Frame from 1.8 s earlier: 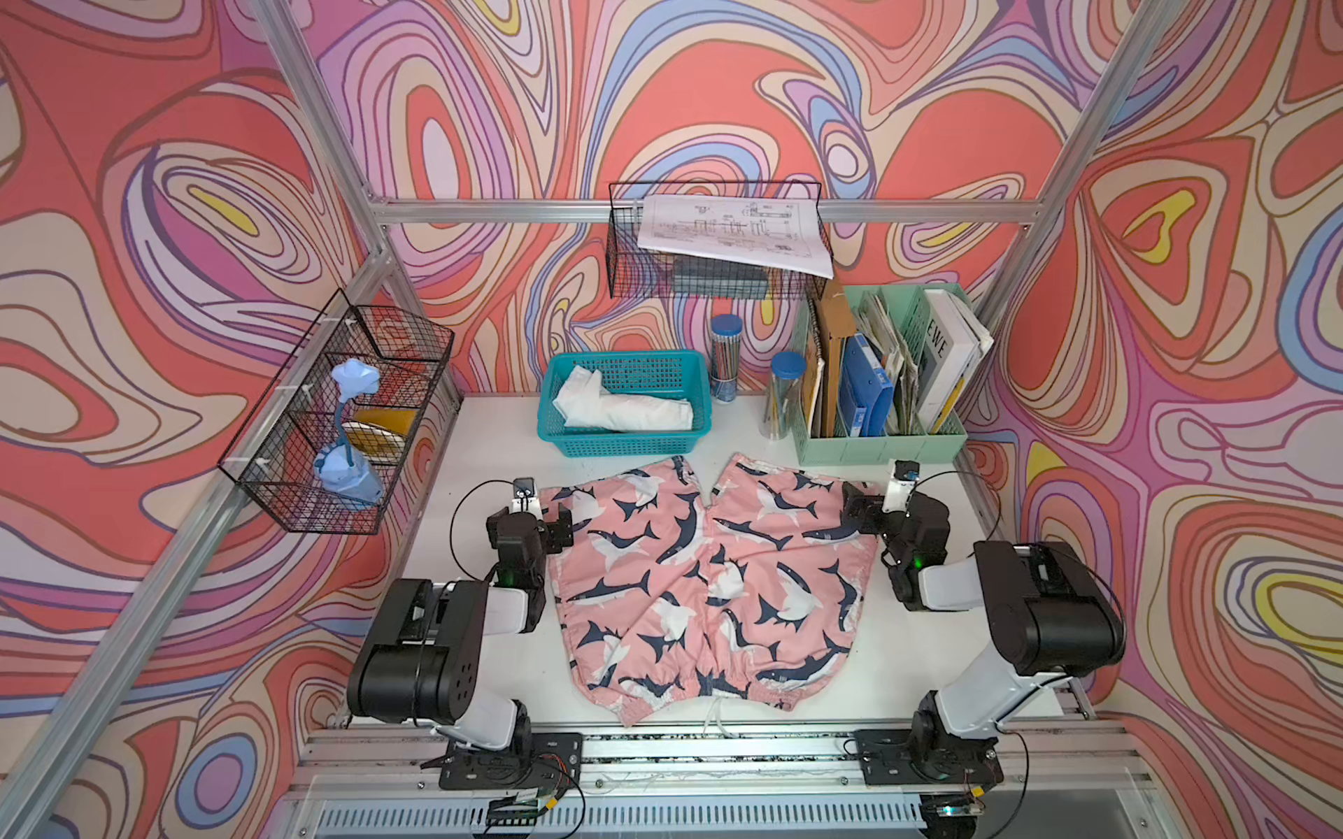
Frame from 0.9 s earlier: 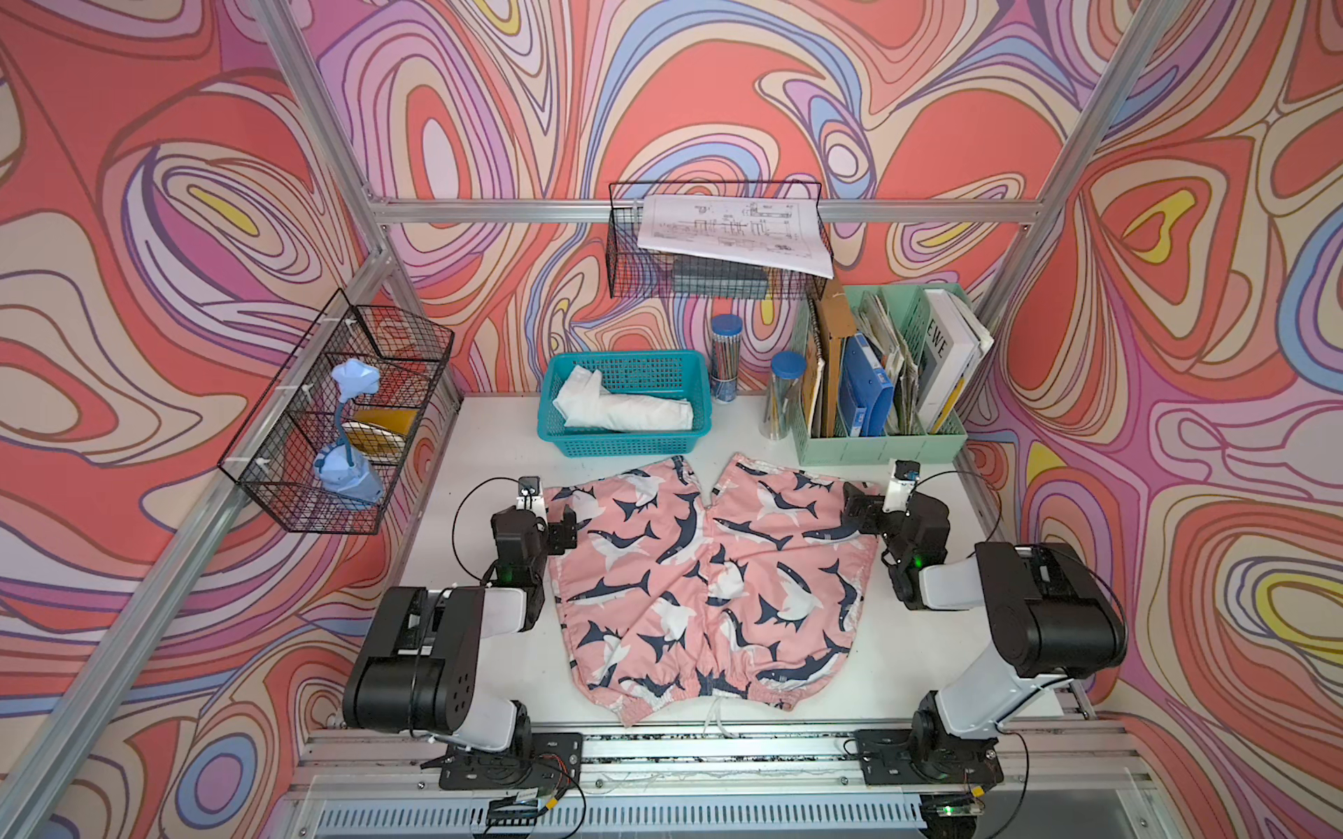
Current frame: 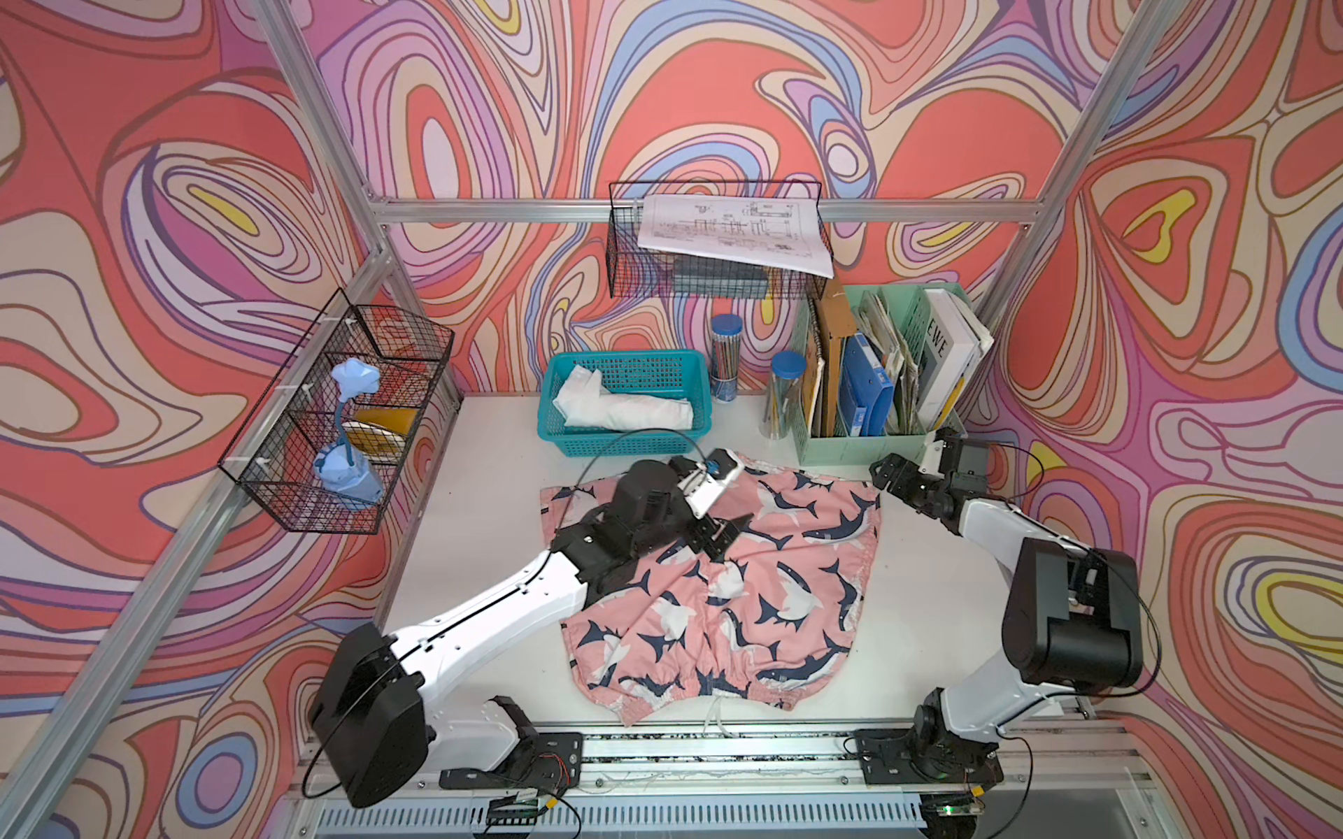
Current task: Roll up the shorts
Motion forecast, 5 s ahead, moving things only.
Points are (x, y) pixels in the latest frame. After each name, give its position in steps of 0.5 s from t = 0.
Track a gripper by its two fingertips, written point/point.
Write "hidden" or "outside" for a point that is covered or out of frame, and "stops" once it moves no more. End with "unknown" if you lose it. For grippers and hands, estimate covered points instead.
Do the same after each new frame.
pink shark-print shorts: (711, 585) (711, 585) (711, 585) (711, 585) (711, 585) (711, 585) (711, 585) (714, 584) (733, 576) (750, 565) (716, 563)
robot's left gripper: (710, 469)/(750, 515) (772, 573)/(789, 632) (797, 611)/(806, 674) (823, 621)/(831, 684) (814, 648)/(824, 709) (813, 642)/(828, 702) (813, 649)/(825, 690) (815, 661)/(818, 669) (851, 649)/(852, 652) (859, 635)/(860, 638) (809, 612)/(811, 615)
robot's right gripper: (873, 467)/(909, 488) (864, 478)/(895, 497) (855, 489)/(885, 507) (850, 491)/(879, 509) (849, 489)/(878, 507) (847, 489)/(874, 506) (847, 490)/(870, 505) (857, 501)/(863, 505) (910, 482)/(912, 483) (903, 438)/(905, 439) (761, 395)/(763, 394)

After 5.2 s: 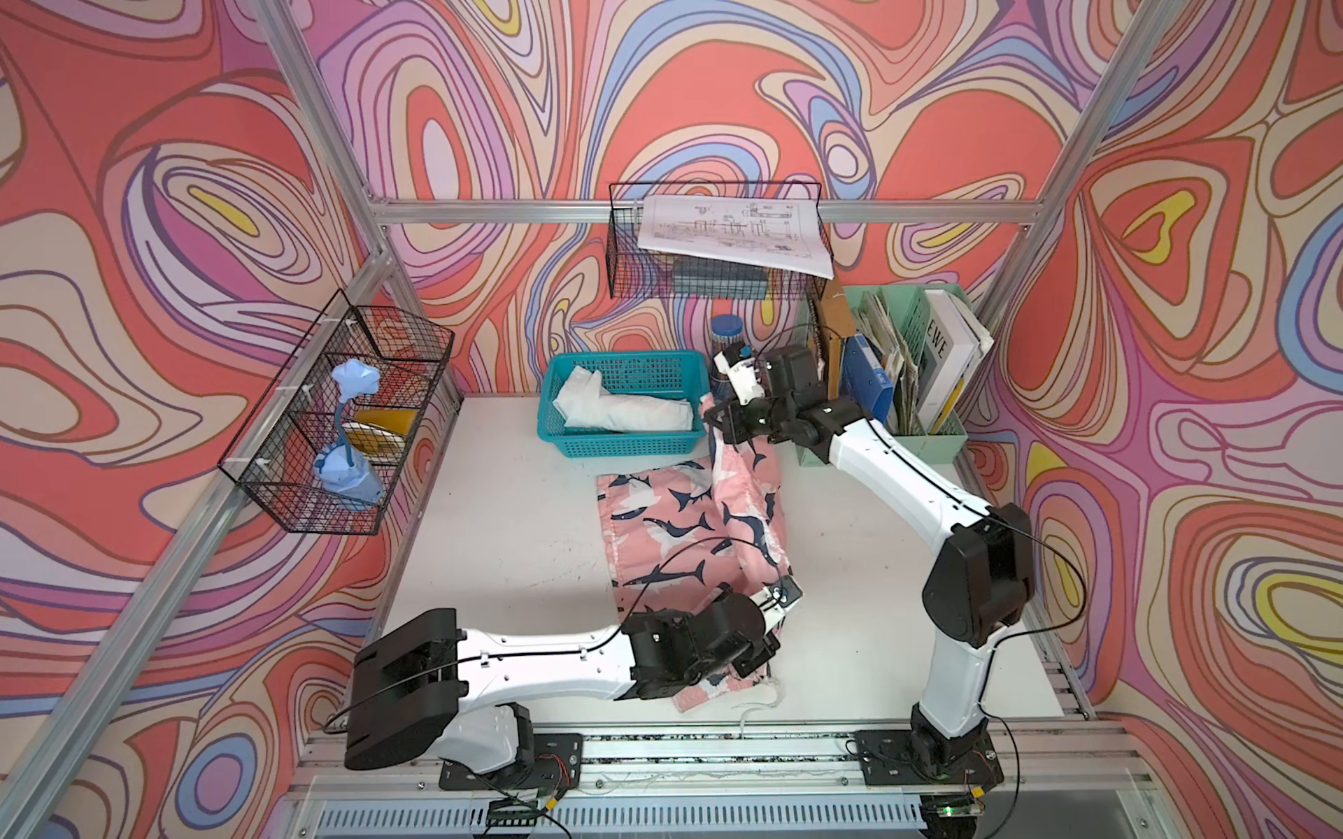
pink shark-print shorts: (697, 564) (686, 571) (676, 583) stops
robot's left gripper: (772, 610)/(774, 612) (708, 619)/(710, 621) (668, 630)/(670, 632) (640, 626)/(662, 636) (613, 613)/(646, 626) (590, 589)/(639, 608) (667, 556)/(669, 557) (705, 572)/(706, 573) (685, 554)/(687, 555) (649, 552)/(651, 552) (599, 561)/(601, 561)
robot's right gripper: (708, 414)/(710, 413) (643, 448)/(645, 447) (622, 477)/(624, 477) (609, 486)/(611, 485) (596, 501)/(620, 488) (645, 445)/(671, 439) (693, 489)/(694, 488) (721, 509)/(723, 509) stops

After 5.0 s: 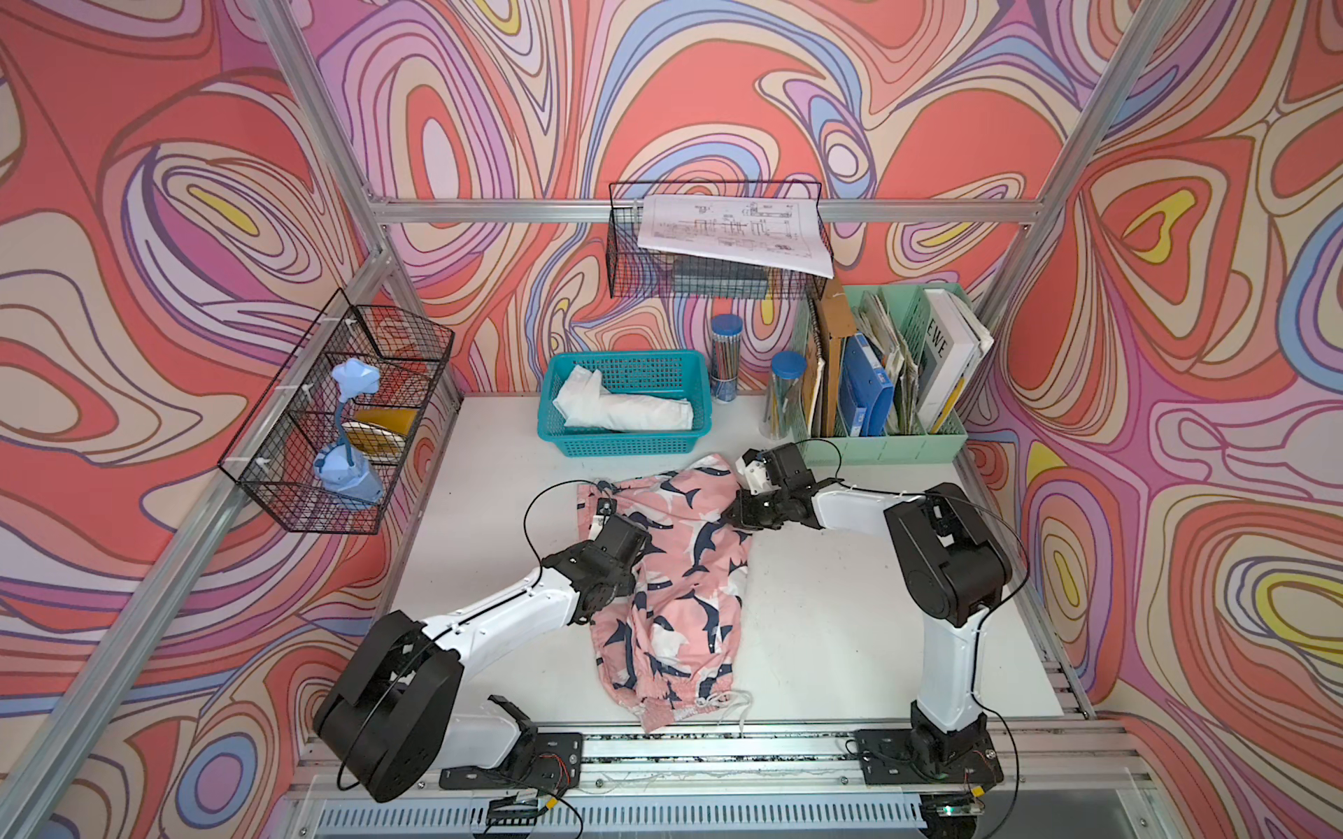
pink shark-print shorts: (669, 583) (669, 583) (669, 583) (677, 576) (692, 562) (707, 547) stops
robot's left gripper: (599, 561)/(601, 561) (651, 523)/(653, 523) (645, 557)/(647, 557) (626, 564)/(628, 564) (658, 537)/(660, 537) (655, 495)/(667, 496) (716, 546)/(718, 546) (696, 604)/(697, 604) (687, 586)/(695, 587) (690, 590)/(701, 594) (698, 608)/(699, 608)
robot's right gripper: (724, 516)/(725, 516) (721, 498)/(723, 497) (707, 531)/(708, 531) (722, 532)/(723, 532) (752, 506)/(754, 507) (758, 494)/(760, 495) (765, 473)/(780, 474) (755, 528)/(787, 526) (758, 600)/(795, 601) (744, 615)/(776, 620) (743, 628)/(771, 635)

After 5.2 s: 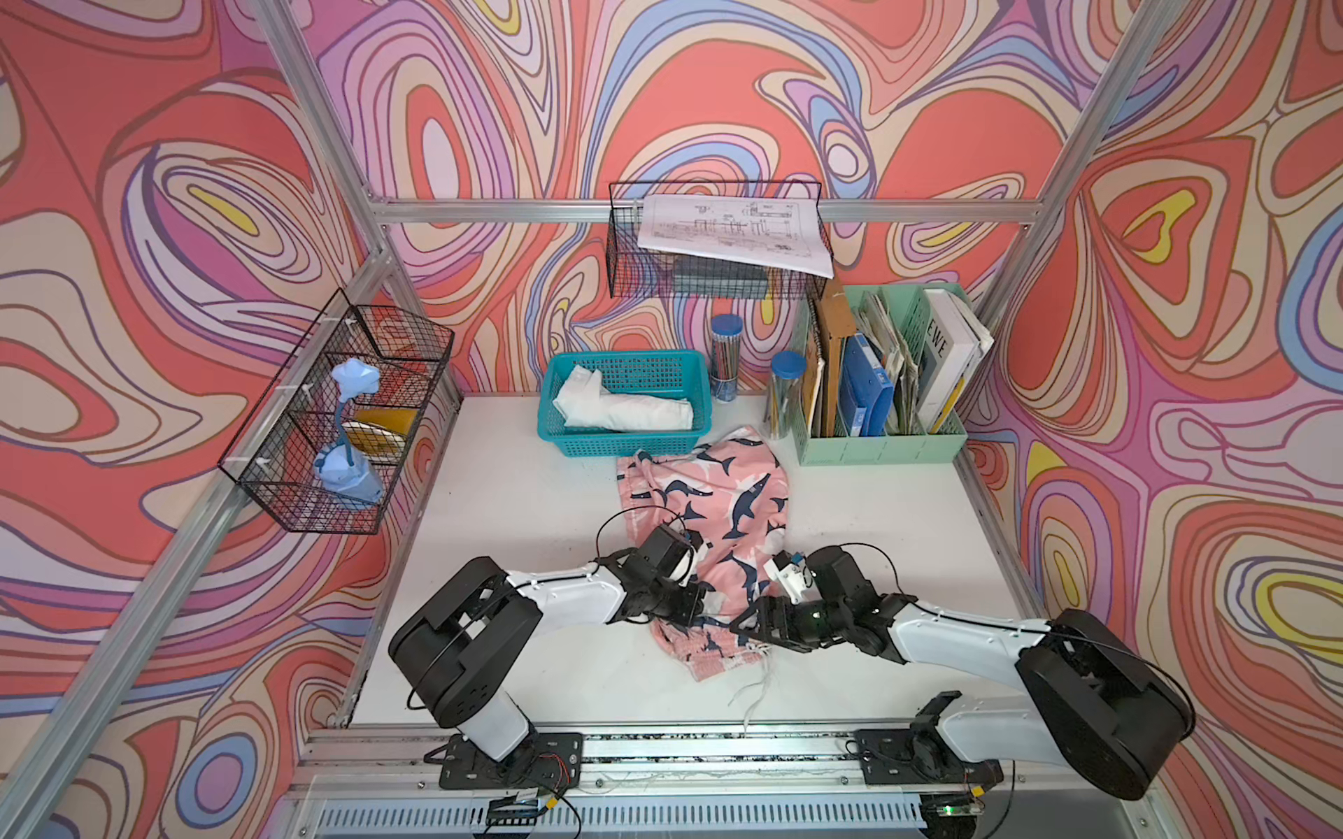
robot's left gripper: (700, 608)/(702, 609) (701, 609)/(703, 610) (698, 598)/(701, 599) (668, 562)/(697, 581) (703, 585)/(725, 628) (720, 608)/(737, 667) (733, 603)/(756, 657) (714, 606)/(742, 656) (710, 606)/(735, 651) (721, 625)/(726, 635) (721, 621)/(723, 625)
robot's right gripper: (734, 630)/(761, 638) (740, 624)/(756, 633) (754, 631)/(757, 633) (755, 623)/(758, 625) (748, 611)/(751, 615) (748, 612)/(750, 617) (749, 613)/(751, 617) (753, 616)/(754, 620) (752, 618)/(753, 623) (752, 619)/(753, 623) (745, 589)/(765, 622)

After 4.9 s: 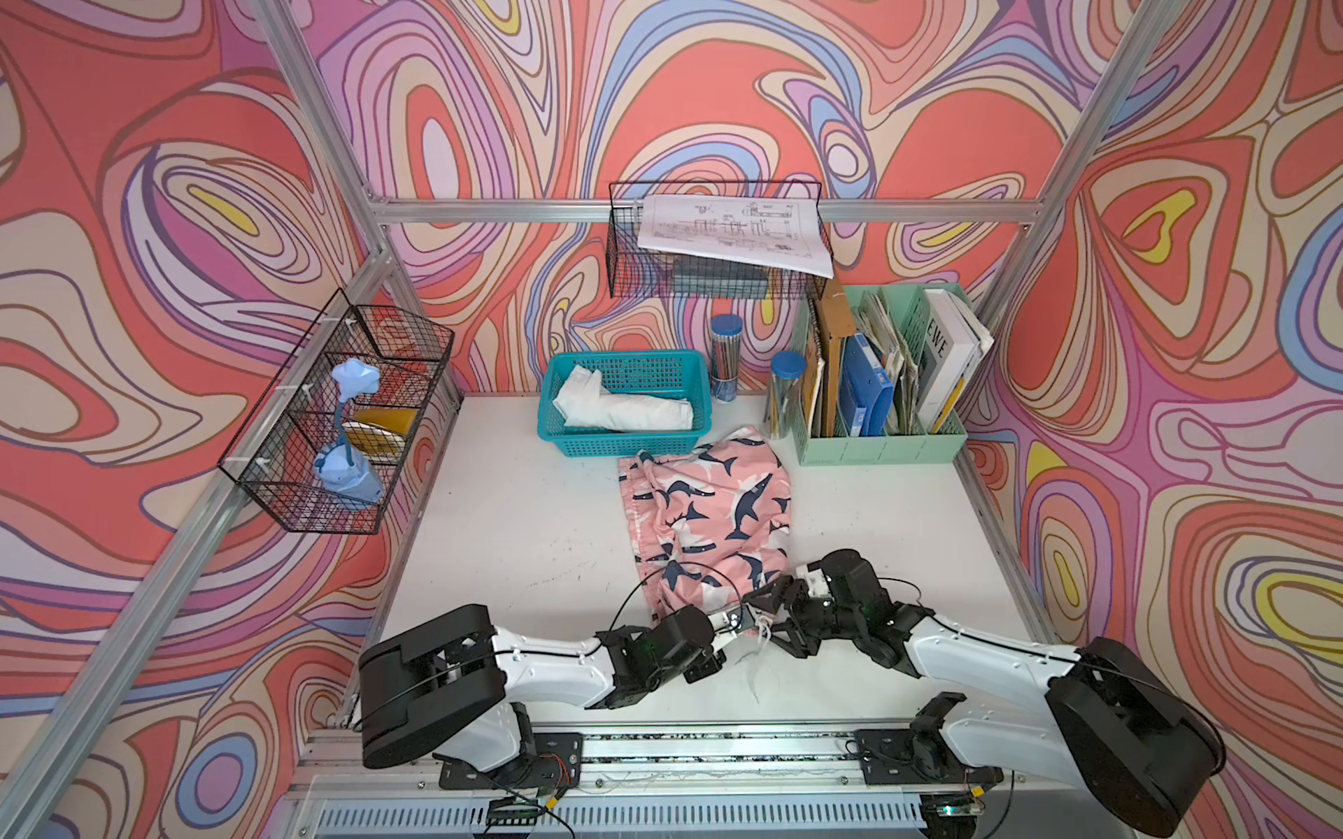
robot's left gripper: (721, 622)/(723, 626) (730, 612)/(732, 616) (743, 605)/(744, 609) (736, 589)/(737, 592) (734, 603)/(735, 606) (730, 598)/(732, 601) (732, 590)/(734, 593) (743, 637)/(744, 639) (739, 621)/(741, 622) stops
robot's right gripper: (745, 599)/(762, 631) (786, 560)/(812, 587) (805, 554)/(845, 550) (796, 562)/(830, 532) (787, 590)/(806, 546) (788, 616)/(786, 577) (795, 585)/(806, 551) (820, 578)/(834, 557) (802, 613)/(808, 578) (797, 641)/(787, 601) (788, 654)/(770, 619)

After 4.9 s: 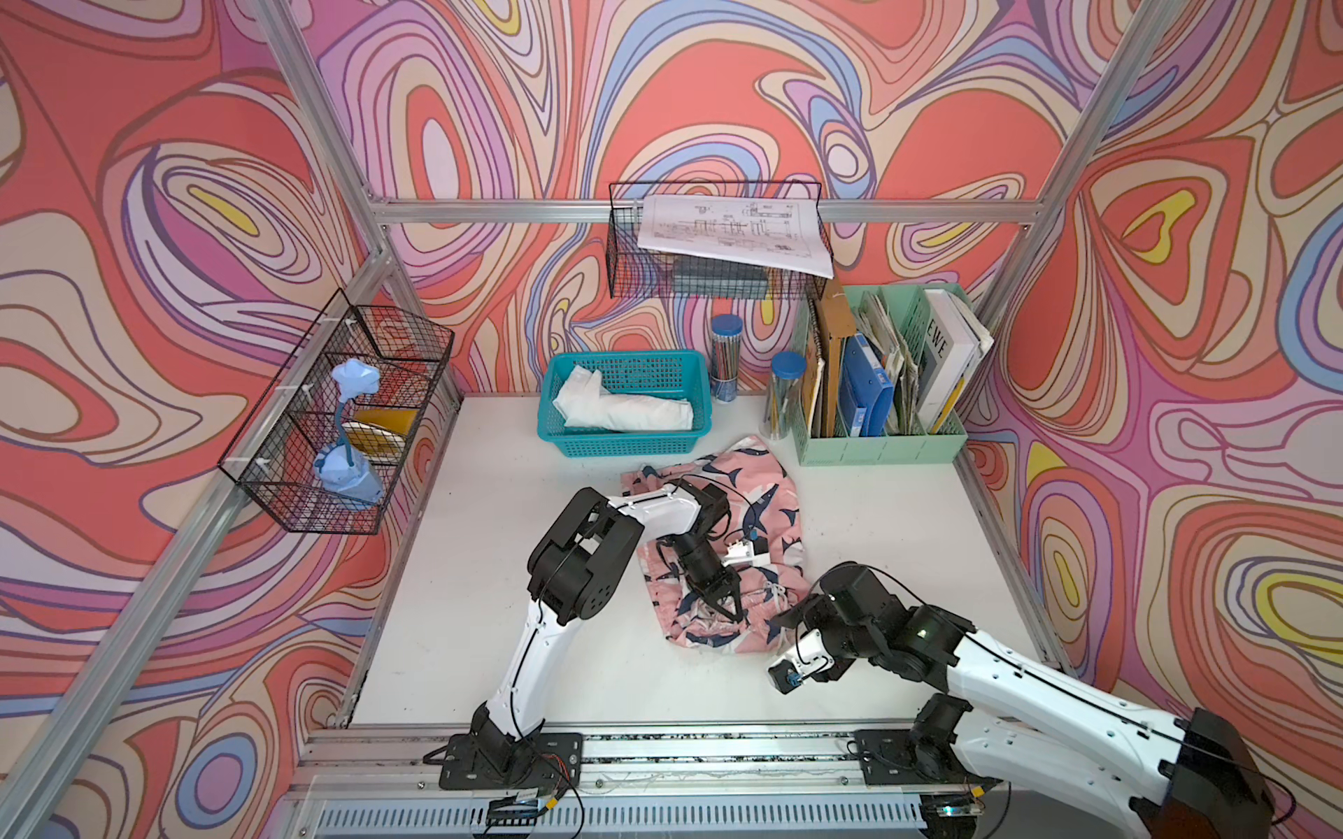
robot's left gripper: (737, 619)/(739, 621) (735, 620)/(737, 621) (735, 620)/(737, 621) (735, 620)/(737, 621) (735, 620)/(737, 622) (732, 619)/(736, 622) (716, 580)/(735, 610) (653, 482)/(692, 519) (665, 497)/(696, 549) (693, 549)/(707, 609) (717, 580)/(716, 639)
robot's right gripper: (791, 655)/(774, 619) (783, 652)/(763, 612) (774, 633)/(759, 600) (769, 624)/(757, 588) (764, 619)/(758, 598) (761, 614)/(761, 611) (772, 615)/(772, 612) (759, 601)/(759, 598) (748, 600)/(749, 599) stops

